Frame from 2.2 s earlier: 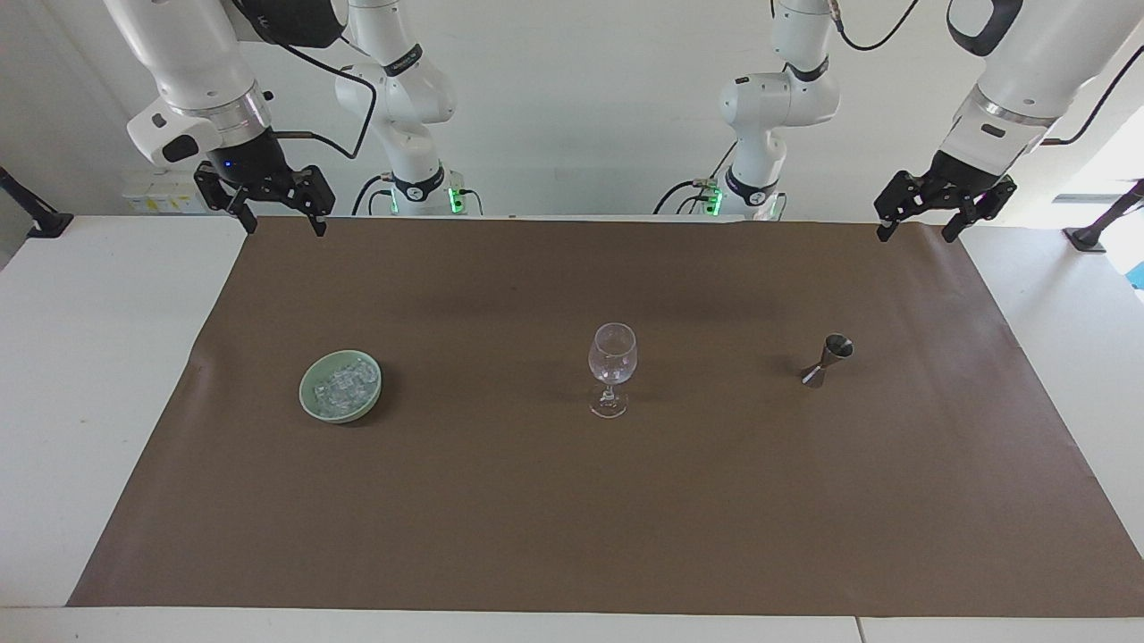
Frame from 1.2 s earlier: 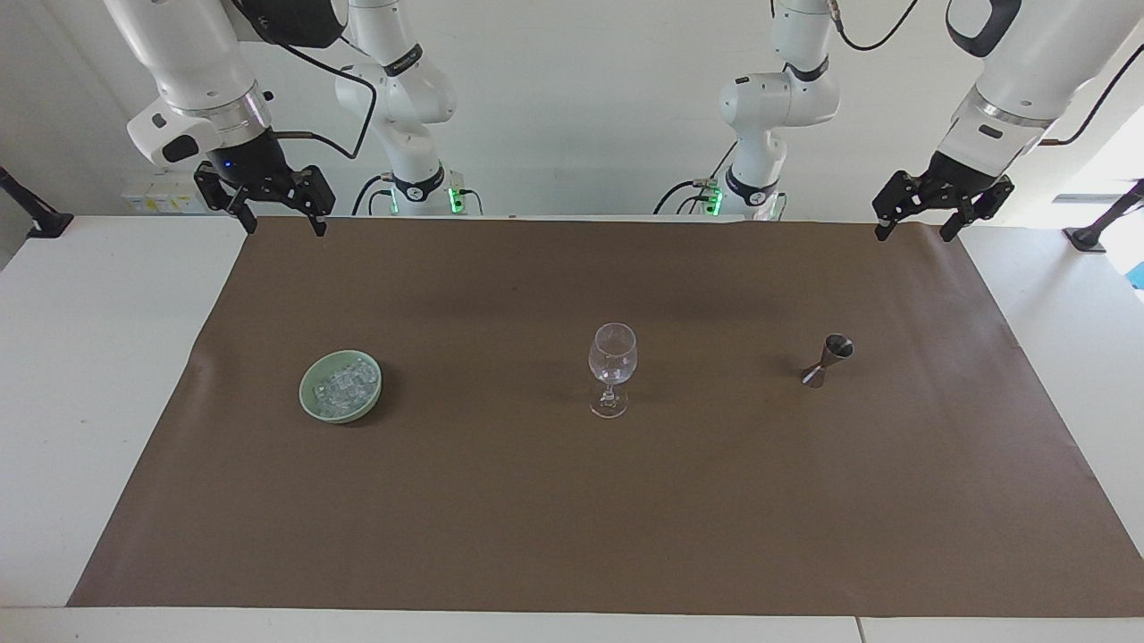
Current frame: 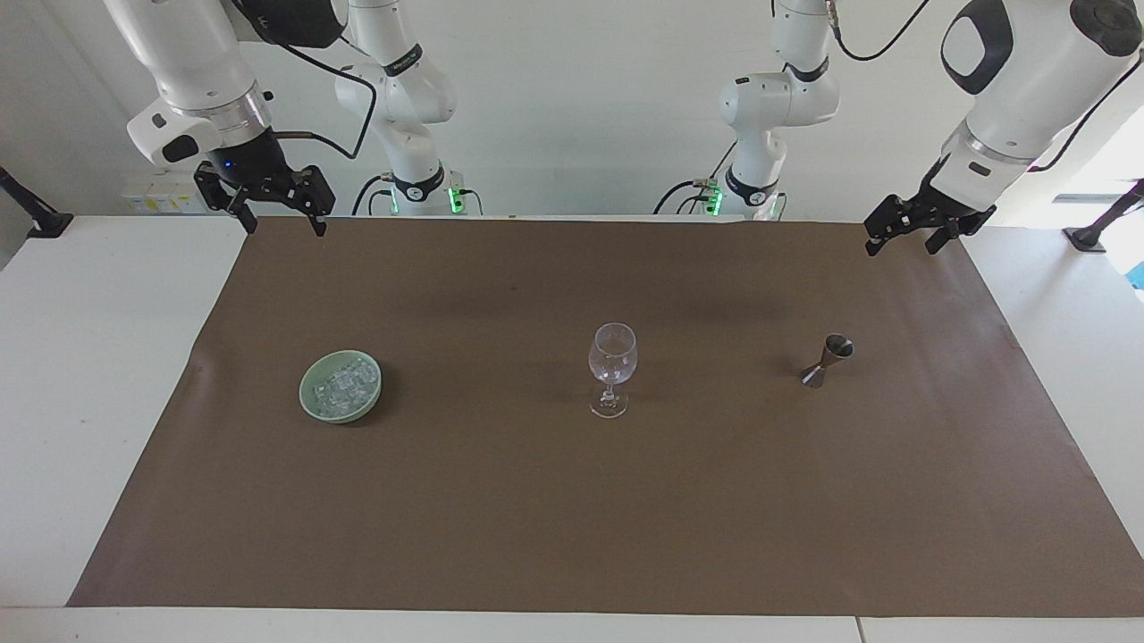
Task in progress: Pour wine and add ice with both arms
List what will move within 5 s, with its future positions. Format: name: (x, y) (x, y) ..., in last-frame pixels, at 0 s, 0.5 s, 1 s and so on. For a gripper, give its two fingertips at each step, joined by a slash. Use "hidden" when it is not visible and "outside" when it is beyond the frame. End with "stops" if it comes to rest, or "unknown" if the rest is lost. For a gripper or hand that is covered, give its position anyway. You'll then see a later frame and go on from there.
robot's left gripper: (873, 249)/(929, 247) (880, 277)/(926, 265) (885, 298)/(915, 274) (893, 320)/(900, 286) (899, 333)/(894, 295) (907, 343)/(891, 304) (914, 350)/(888, 311) (910, 360)/(878, 321) (897, 360)/(863, 321) (882, 362)/(847, 324) (863, 362)/(828, 326)

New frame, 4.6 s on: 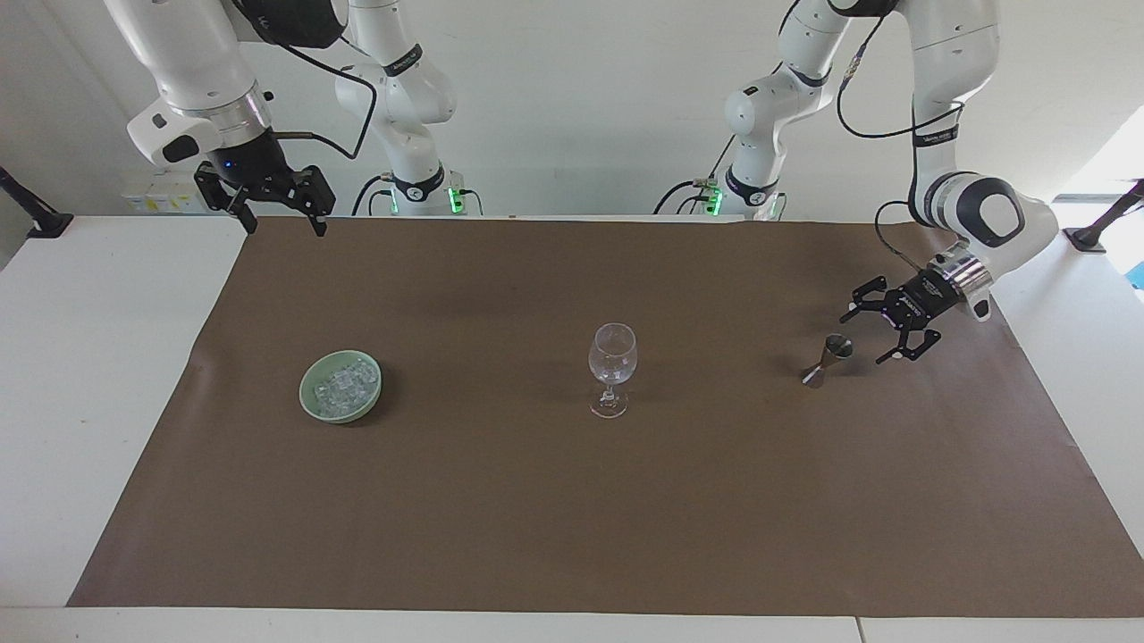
robot's left gripper: (878, 363)/(843, 325) (861, 362)/(826, 328) (856, 366)/(817, 334) (845, 376)/(804, 345) (843, 382)/(800, 353) (833, 381)/(806, 363) (826, 379)/(813, 370) (828, 379)/(818, 372) (825, 379)/(814, 372) (815, 385)/(805, 377) (812, 390)/(801, 382)

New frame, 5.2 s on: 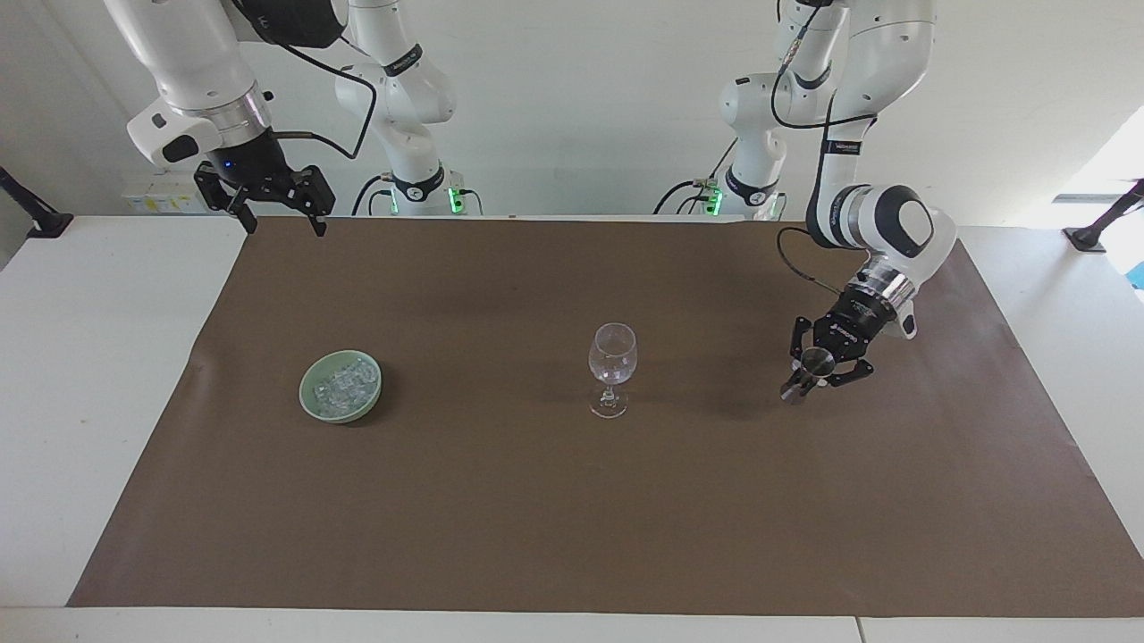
metal jigger: (806, 373) (771, 379) (720, 360) (675, 343) (668, 339) (658, 336) (651, 337) (651, 340) (653, 341) stops
robot's left gripper: (805, 397)/(793, 388) (775, 402)/(763, 393) (723, 388)/(711, 380) (675, 367)/(665, 359) (660, 361)/(651, 354) (659, 359)/(650, 353) (651, 361)/(643, 355) (653, 363)/(646, 358) (655, 364)/(648, 360) stops

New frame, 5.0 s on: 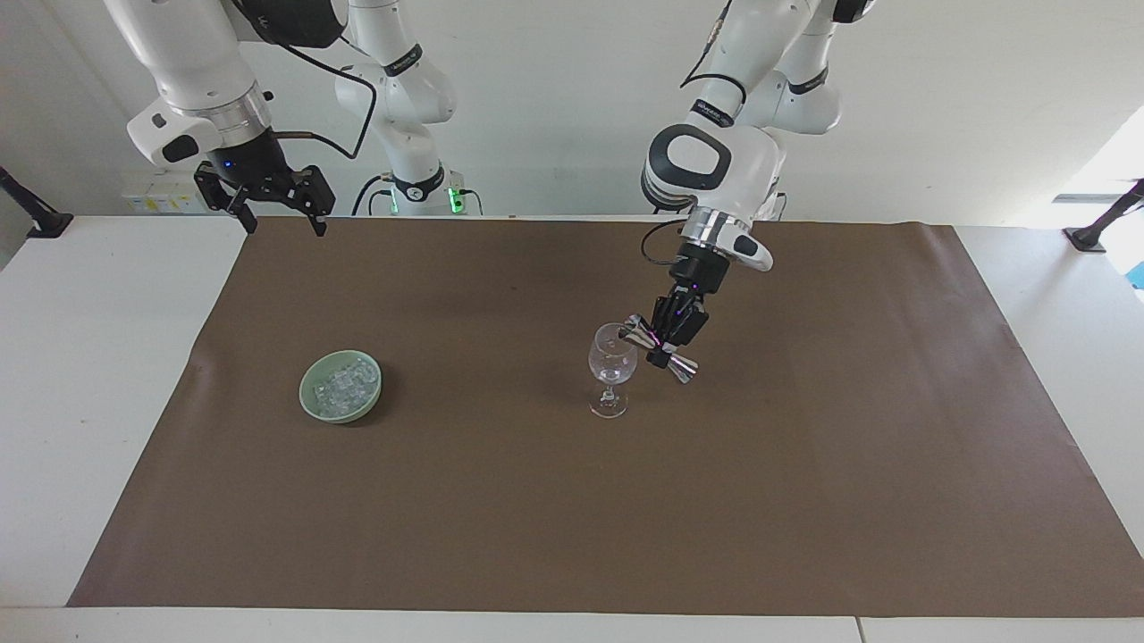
robot's right gripper: (255, 227)/(319, 231) (255, 227)/(319, 231) (255, 227)/(319, 231) (255, 227)/(319, 231) (255, 227)/(319, 231) (255, 227)/(319, 231) (255, 227)/(319, 231) (254, 227)/(319, 231) (260, 230)/(324, 233) (268, 257)/(331, 260) (275, 294)/(336, 297)

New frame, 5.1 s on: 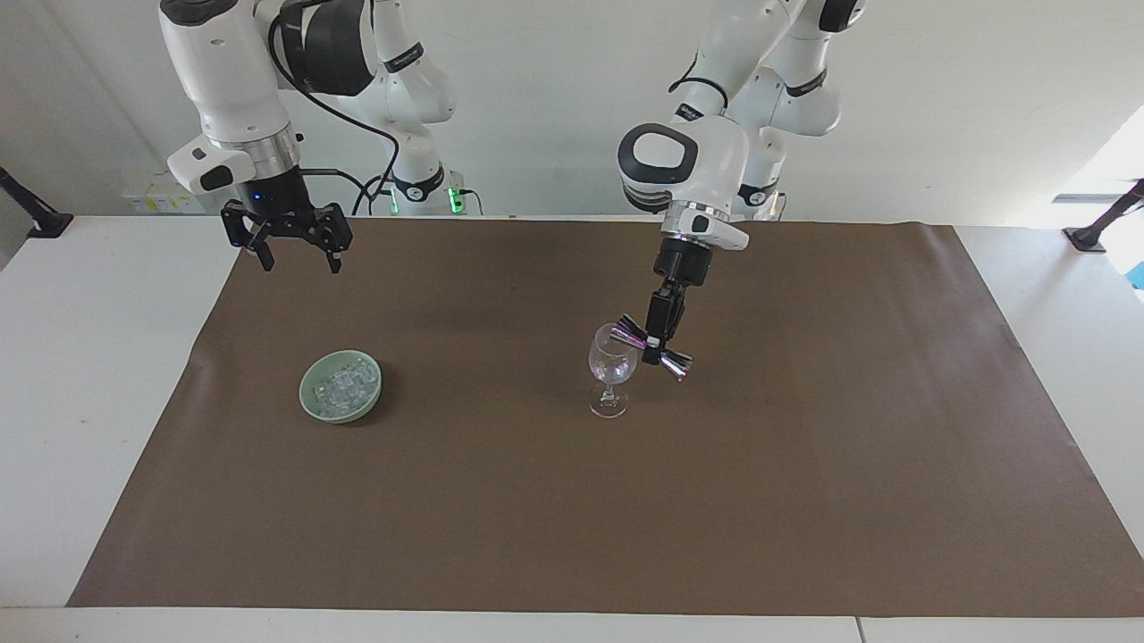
metal jigger: (651, 348) (651, 347) (651, 347) (659, 344) (687, 333) (698, 329) (717, 336) (750, 347) (782, 356) (801, 359) (812, 357)
clear ice cube: (343, 379) (343, 379) (343, 379) (343, 379) (343, 379) (343, 380) (339, 372) (357, 356) (454, 335) (541, 323) (587, 316)
robot's left gripper: (650, 366)/(653, 366) (651, 365)/(653, 366) (651, 365)/(653, 366) (660, 365)/(661, 365) (695, 350)/(689, 349) (707, 352)/(695, 350) (736, 365)/(722, 361) (764, 373)/(751, 368) (785, 382)/(772, 376) (803, 382)/(790, 376) (813, 380)/(801, 374)
robot's right gripper: (277, 300)/(337, 303) (297, 353)/(353, 355) (304, 367)/(357, 369) (312, 383)/(362, 385) (329, 384)/(360, 385) (337, 383)/(353, 384) (327, 370)/(344, 370) (343, 355)/(361, 355) (448, 336)/(465, 337) (540, 324)/(554, 325) (579, 318)/(593, 319)

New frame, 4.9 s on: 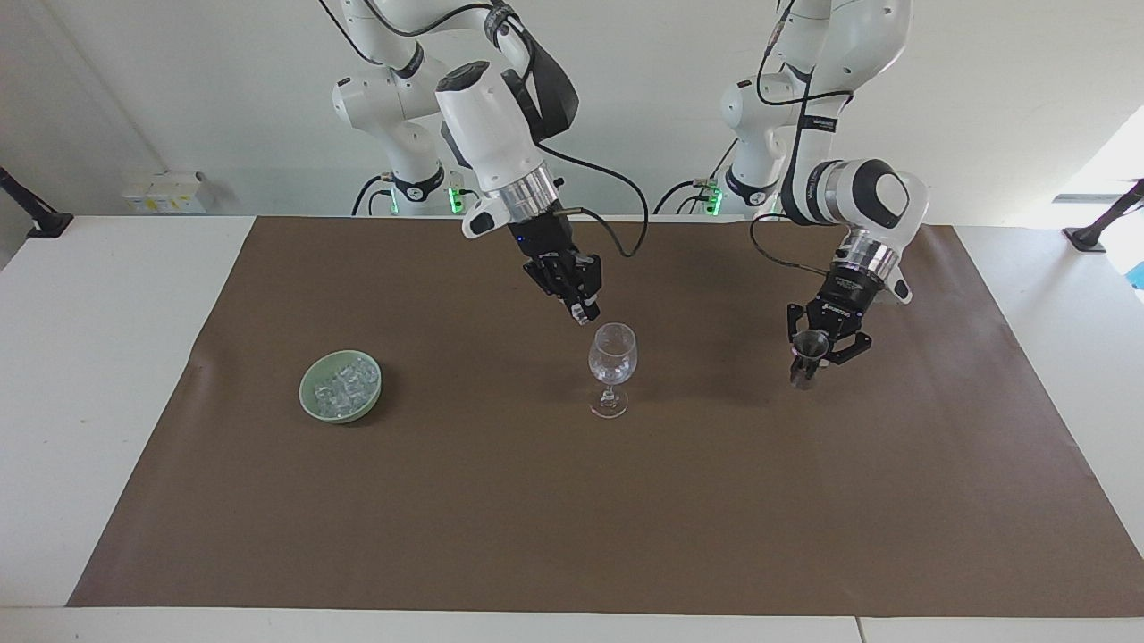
metal jigger: (808, 357) (822, 357) (834, 356) (841, 354) (840, 357) (836, 357) (830, 361) (834, 364) (825, 369) stops
clear ice cube: (583, 314) (598, 320) (606, 321) (609, 321) (611, 368) stops
robot's left gripper: (810, 380)/(797, 374) (822, 380)/(810, 374) (835, 374)/(823, 368) (841, 375)/(830, 368) (837, 378)/(827, 371) (828, 380)/(818, 373) (828, 382)/(818, 375) (829, 388)/(819, 381) (824, 390)/(813, 383) (821, 392)/(807, 384) (836, 397)/(799, 373)
robot's right gripper: (578, 316)/(592, 317) (591, 319)/(604, 321) (602, 321)/(616, 322) (601, 321)/(617, 322) (586, 314)/(628, 317) (575, 320)/(620, 321) (484, 322)/(534, 323) (383, 298)/(443, 299) (341, 267)/(404, 266) (334, 267)/(397, 265) (325, 266)/(389, 263)

